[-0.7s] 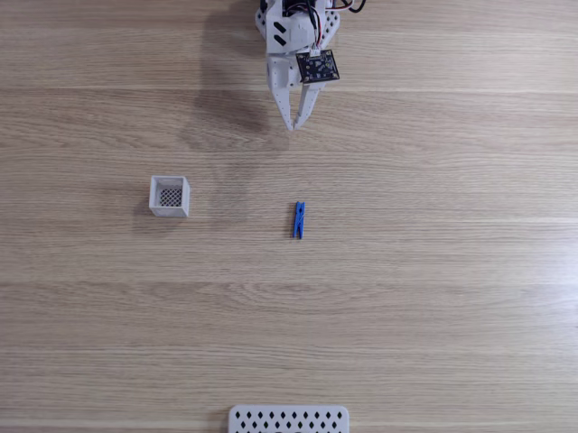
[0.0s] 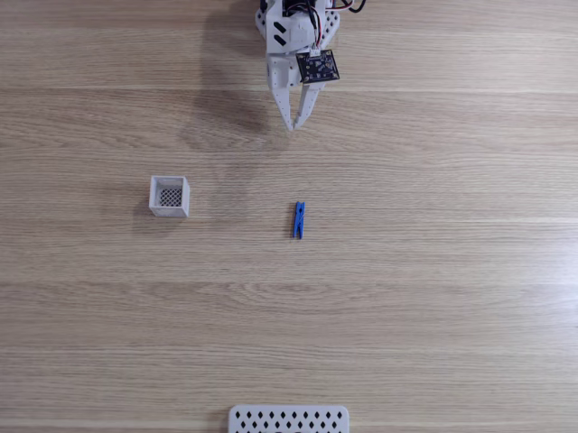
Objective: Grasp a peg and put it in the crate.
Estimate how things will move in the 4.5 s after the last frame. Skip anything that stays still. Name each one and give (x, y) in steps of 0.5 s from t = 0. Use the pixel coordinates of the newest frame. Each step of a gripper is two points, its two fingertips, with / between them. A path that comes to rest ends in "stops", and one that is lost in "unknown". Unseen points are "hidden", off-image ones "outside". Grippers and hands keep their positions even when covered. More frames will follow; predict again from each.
blue clothes peg: (299, 220) (299, 220) hidden hidden hidden hidden hidden (145, 199) (150, 193) (167, 195)
gripper: (292, 129)/(292, 129) (290, 118)/(290, 118) (290, 184)/(290, 184) (291, 211)/(297, 211) (293, 221)/(309, 223) (293, 218)/(305, 220) (263, 240)/(269, 240) (133, 194)/(138, 197) (142, 193)/(147, 196) (142, 194)/(155, 201)

